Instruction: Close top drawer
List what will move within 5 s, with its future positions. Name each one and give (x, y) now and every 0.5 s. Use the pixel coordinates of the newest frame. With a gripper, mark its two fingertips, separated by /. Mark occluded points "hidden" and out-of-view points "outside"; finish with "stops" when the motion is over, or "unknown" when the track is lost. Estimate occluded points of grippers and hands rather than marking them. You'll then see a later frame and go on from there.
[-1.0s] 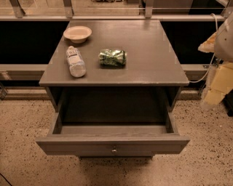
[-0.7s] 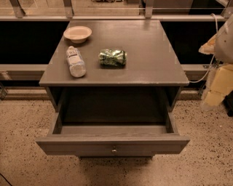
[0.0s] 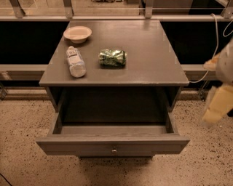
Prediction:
gray wooden top drawer: (114, 122) (114, 122) (114, 122) (114, 122) (114, 122) (114, 122) (114, 122) (114, 122) (114, 122) (114, 117) (114, 111)
robot gripper with yellow fingers: (204, 66)/(204, 125) (197, 92)/(194, 149) (184, 103)/(184, 155) (171, 119)/(173, 160) (155, 144)/(156, 163) (141, 163)/(141, 167) (131, 170)/(131, 174) (129, 168)/(129, 171) (126, 155)/(126, 159) (124, 146)/(124, 149) (121, 138)/(121, 141)

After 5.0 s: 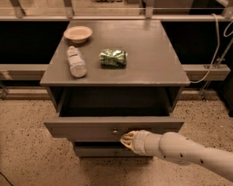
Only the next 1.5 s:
gray wooden top drawer: (114, 111) (114, 107) (114, 105) (114, 103)
robot gripper with yellow fingers: (121, 138)/(121, 141) (118, 131)/(118, 134) (114, 126)/(114, 129) (114, 125)/(114, 127)

